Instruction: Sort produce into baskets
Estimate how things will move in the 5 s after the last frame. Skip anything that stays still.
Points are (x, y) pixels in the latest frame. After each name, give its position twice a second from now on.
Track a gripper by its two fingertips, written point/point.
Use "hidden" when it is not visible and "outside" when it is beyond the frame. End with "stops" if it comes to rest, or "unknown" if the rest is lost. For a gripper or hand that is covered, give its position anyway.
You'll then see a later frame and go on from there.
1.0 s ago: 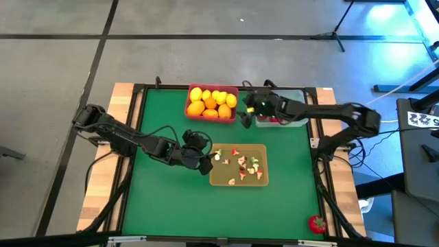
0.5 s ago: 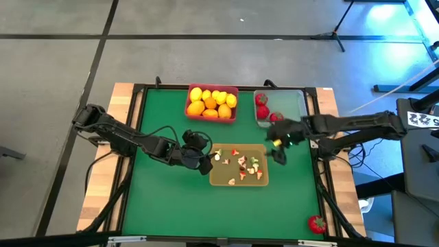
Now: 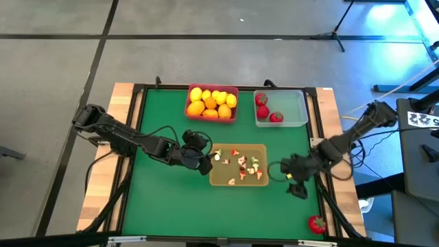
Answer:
red tomato: (317, 224) (317, 224) (317, 224) (317, 224) hidden (318, 224) (318, 224) hidden hidden hidden (281, 106)
robot's right gripper: (286, 192)/(287, 179) (304, 211)/(307, 198) (308, 217)/(312, 204) (310, 219)/(315, 203) (313, 228)/(318, 212) (315, 231)/(320, 214) (316, 229)/(318, 217) (299, 204)/(302, 191) (283, 152)/(288, 141) (281, 123)/(287, 113) (278, 112)/(286, 103)

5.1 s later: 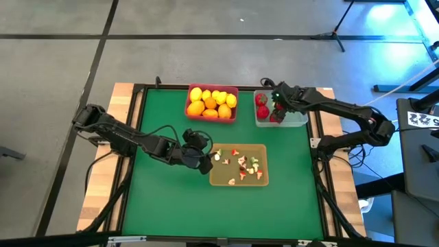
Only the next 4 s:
robot's left gripper: (210, 140)/(217, 152) (211, 138)/(216, 151) (209, 130)/(211, 138) (193, 130)/(194, 135) (190, 123)/(192, 128) (183, 131)/(184, 132) (176, 141)/(176, 141) (176, 135)/(176, 135) (176, 135)/(176, 135)
robot's right gripper: (278, 110)/(286, 101) (277, 108)/(288, 96) (269, 122)/(276, 111) (269, 127)/(269, 126) (277, 128)/(277, 127) stops

